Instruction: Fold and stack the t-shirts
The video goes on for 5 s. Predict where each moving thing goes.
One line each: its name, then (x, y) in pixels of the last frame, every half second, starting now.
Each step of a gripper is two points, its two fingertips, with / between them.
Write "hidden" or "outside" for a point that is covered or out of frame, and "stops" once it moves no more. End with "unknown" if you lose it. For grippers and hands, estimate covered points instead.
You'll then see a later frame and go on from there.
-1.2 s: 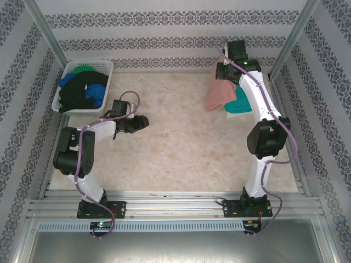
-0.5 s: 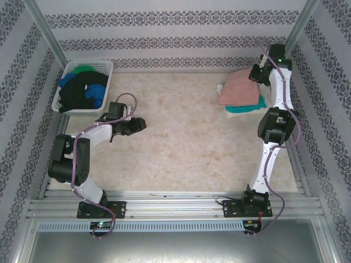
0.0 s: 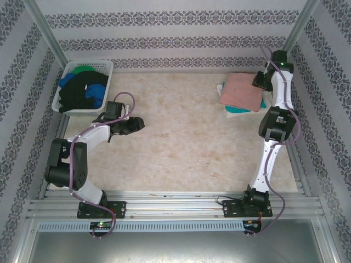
pink folded t-shirt: (241, 91) (243, 91) (244, 91) (245, 91) (245, 91) (247, 92) (251, 93) (246, 94) (244, 95) stops
robot's right gripper: (256, 85)/(263, 88) (250, 89)/(265, 92) (215, 92)/(229, 91) (223, 95)/(230, 94) (222, 100)/(233, 98) (235, 93)/(236, 93) (235, 95)/(235, 95) (228, 112)/(229, 111) (224, 104)/(237, 98) (232, 91)/(247, 95) (232, 90)/(250, 94)

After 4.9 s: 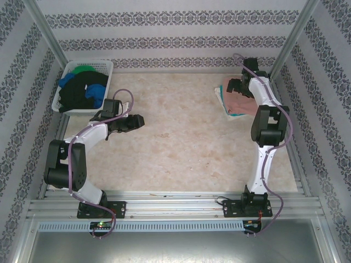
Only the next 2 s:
robot's left gripper: (137, 125)/(144, 123) (119, 122)/(135, 118) (95, 140)/(114, 137) (98, 130)/(116, 128) (102, 122)/(121, 121)
robot's right gripper: (232, 90)/(249, 94) (223, 106)/(243, 107) (234, 126)/(254, 129) (238, 119)/(257, 123) (232, 116)/(251, 119)

